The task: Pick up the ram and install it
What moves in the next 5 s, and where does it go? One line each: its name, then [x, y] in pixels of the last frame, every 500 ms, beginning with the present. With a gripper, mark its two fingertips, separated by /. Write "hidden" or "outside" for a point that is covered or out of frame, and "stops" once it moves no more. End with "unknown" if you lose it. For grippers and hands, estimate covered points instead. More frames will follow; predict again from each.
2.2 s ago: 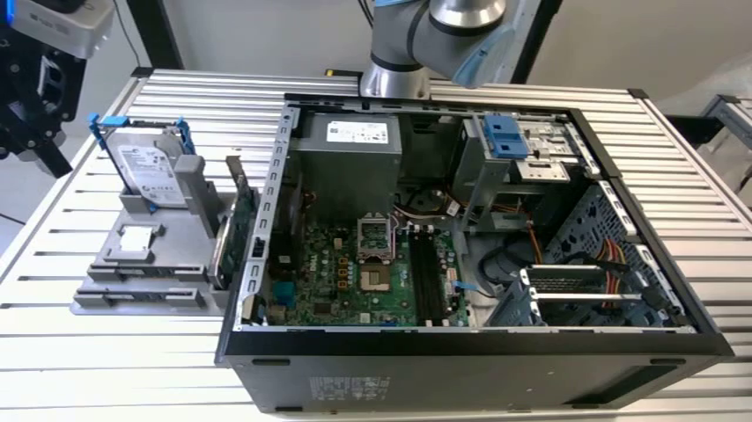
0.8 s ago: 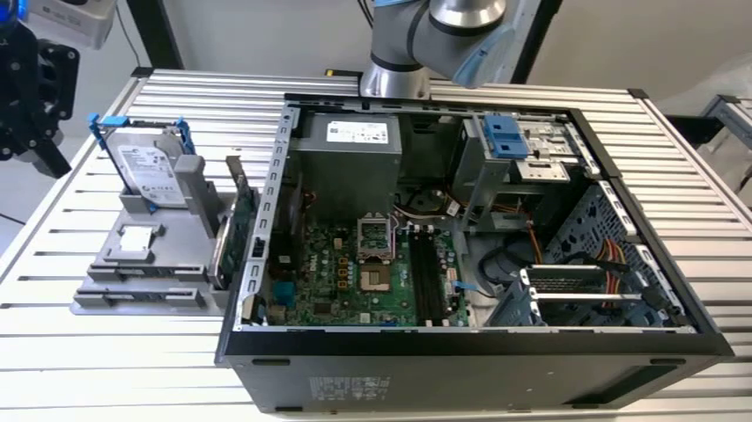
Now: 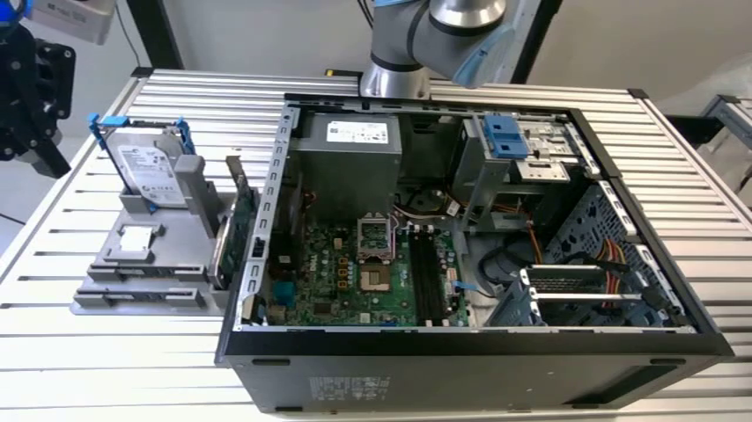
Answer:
gripper: [56, 170]/[56, 170] [55, 171]/[55, 171] [55, 171]/[55, 171] [55, 171]/[55, 171] [56, 172]/[56, 172] [59, 172]/[59, 172] [61, 173]/[61, 173] [62, 173]/[62, 173] [62, 173]/[62, 173] [73, 130]/[32, 200] [73, 130]/[32, 200]

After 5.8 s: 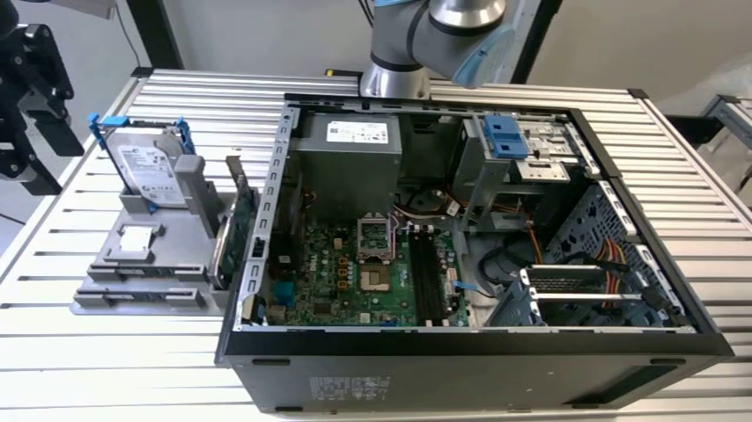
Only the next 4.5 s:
gripper: [73, 130]/[31, 200] [78, 132]/[30, 201] [80, 135]/[33, 205] [82, 138]/[35, 208] [83, 139]/[36, 208] [84, 141]/[37, 210] [86, 144]/[40, 213] [88, 147]/[43, 216] [89, 150]/[45, 219] [91, 153]/[47, 222]

